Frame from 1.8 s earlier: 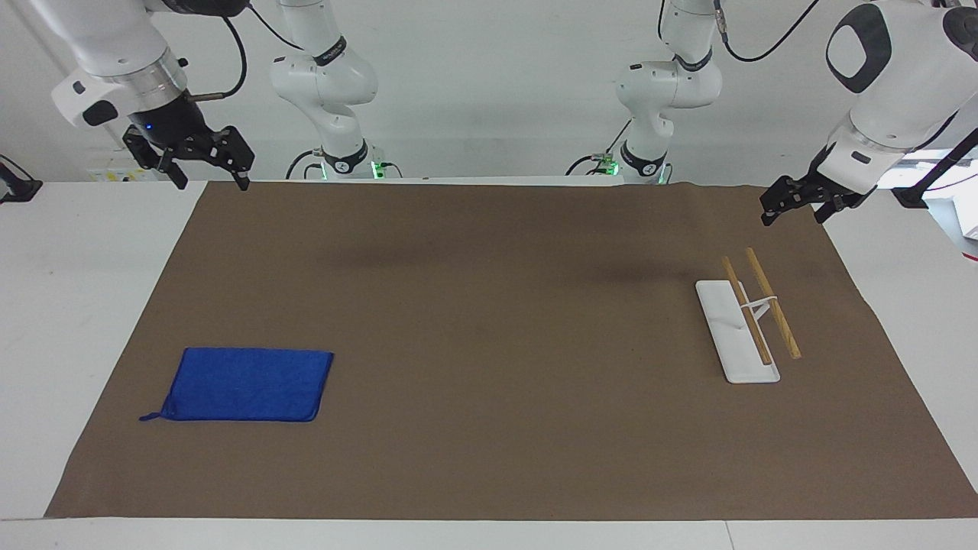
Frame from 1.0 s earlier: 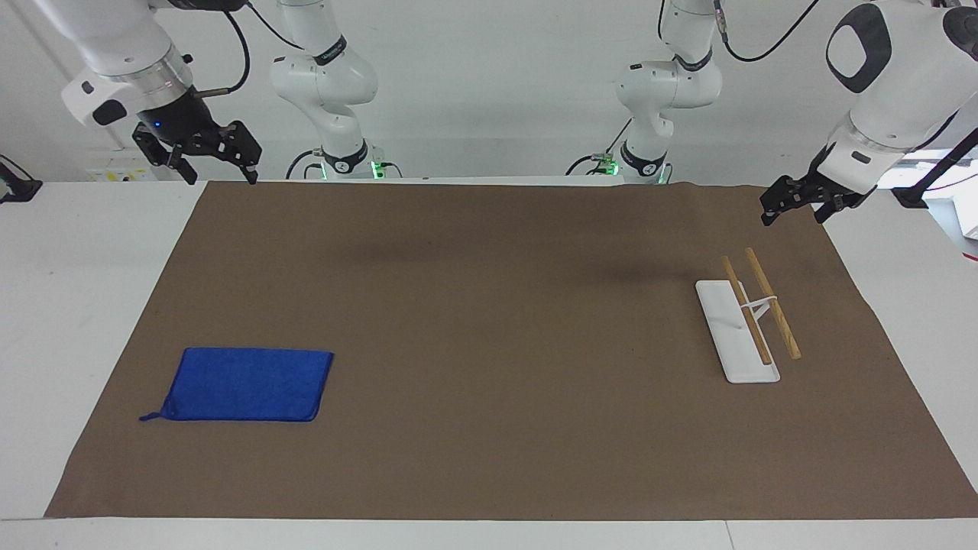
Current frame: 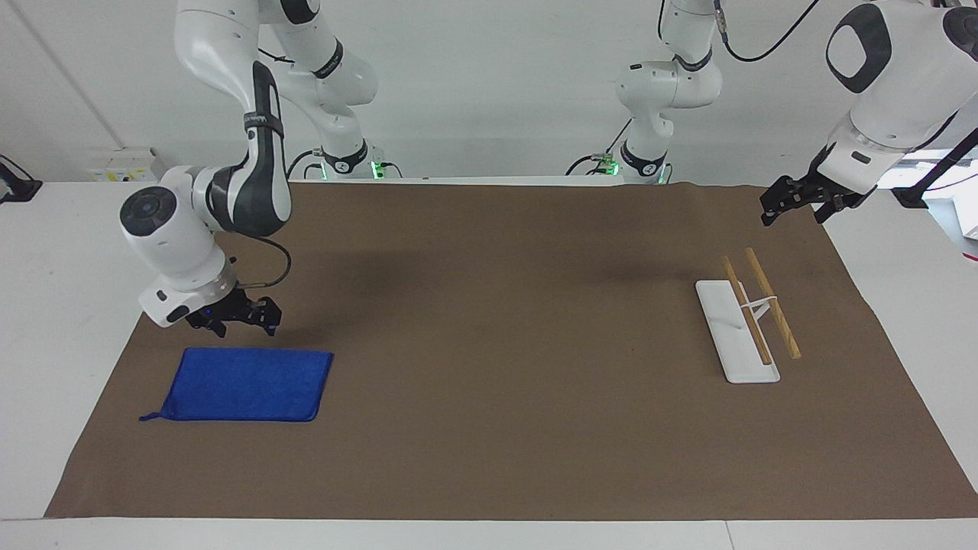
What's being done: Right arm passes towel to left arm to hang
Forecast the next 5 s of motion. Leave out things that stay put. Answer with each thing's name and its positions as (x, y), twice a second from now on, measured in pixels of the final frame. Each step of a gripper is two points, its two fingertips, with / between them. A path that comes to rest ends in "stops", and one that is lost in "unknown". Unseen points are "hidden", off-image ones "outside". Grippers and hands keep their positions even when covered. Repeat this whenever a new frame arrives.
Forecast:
blue towel: (248, 383) (248, 383) (247, 383) (245, 382) (247, 379) (285, 372) (369, 343) (476, 306) (515, 297) stops
robot's left gripper: (768, 221)/(818, 219) (768, 221)/(818, 219) (768, 221)/(818, 219) (768, 221)/(818, 219) (768, 221)/(818, 219) (778, 219)/(826, 215) (713, 227)/(752, 209) (625, 255)/(648, 231) (571, 282)/(585, 254) (564, 298)/(575, 278) (556, 298)/(567, 281)
robot's right gripper: (225, 333)/(270, 332) (236, 349)/(276, 347) (242, 353)/(282, 349) (242, 353)/(280, 350) (259, 353)/(264, 353) (278, 343)/(283, 342) (354, 313)/(359, 313) (467, 276)/(471, 278) (517, 264)/(520, 266) (525, 259)/(529, 262) (526, 259)/(529, 261)

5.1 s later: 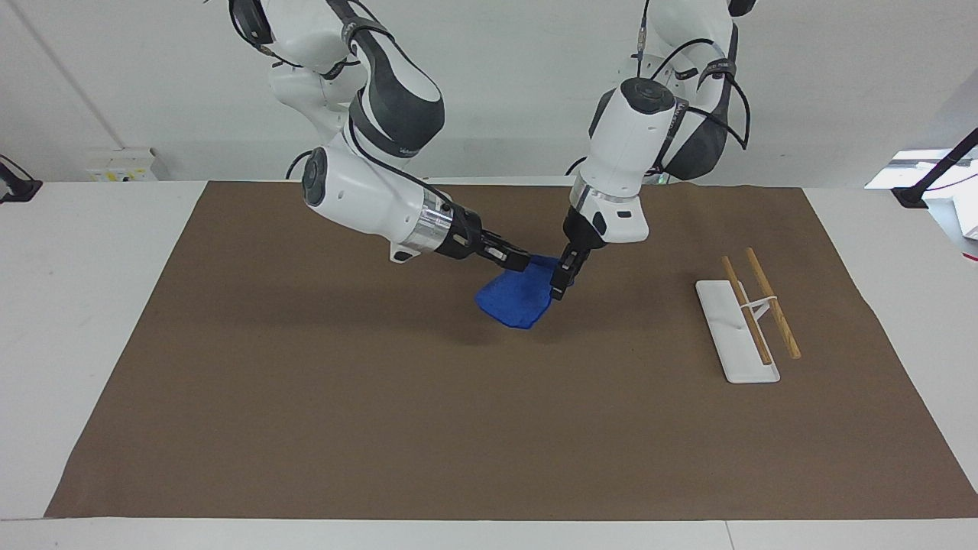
blue towel: (521, 293) (522, 293) (528, 298) (553, 310) (614, 304) (686, 300) (731, 305) (754, 306) (763, 304) (769, 305) (770, 309)
robot's left gripper: (556, 298)/(566, 281) (560, 290)/(560, 289) (562, 291)/(562, 290) (580, 291)/(581, 291) (650, 260)/(651, 259) (734, 264)/(735, 263) (794, 271)/(794, 270) (810, 271)/(810, 270) (837, 269)/(837, 268) (850, 276)/(850, 275) (847, 285)/(848, 284)
robot's right gripper: (526, 259)/(529, 261) (526, 259)/(529, 262) (509, 260)/(527, 271) (375, 284)/(419, 290) (215, 244)/(272, 248) (164, 189)/(224, 198) (164, 191)/(224, 198) (171, 193)/(230, 200) (179, 195)/(236, 201) stops

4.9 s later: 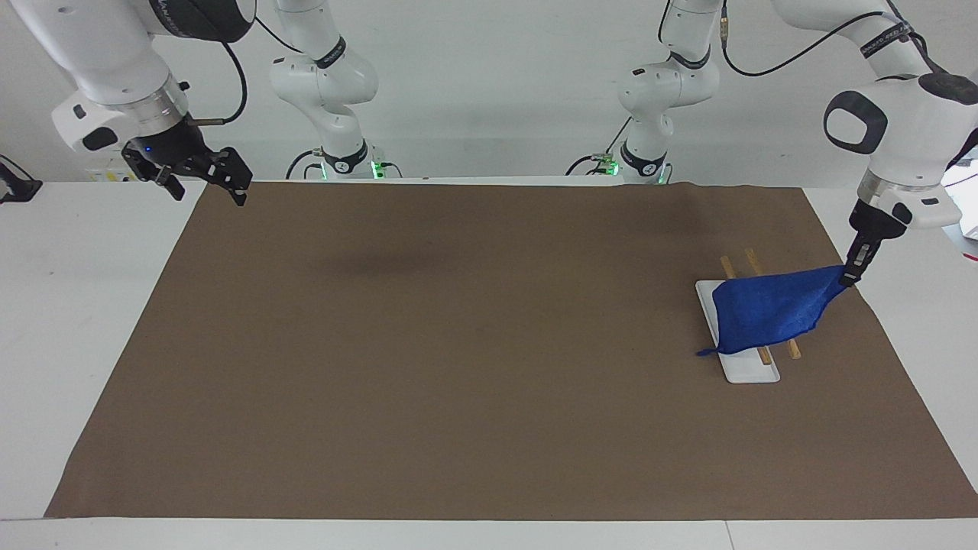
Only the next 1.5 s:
blue towel: (770, 309) (766, 310) (755, 316) (752, 318)
robot's left gripper: (848, 284)/(848, 283) (832, 288)/(833, 286) (828, 295)/(837, 274) (809, 255)/(833, 229)

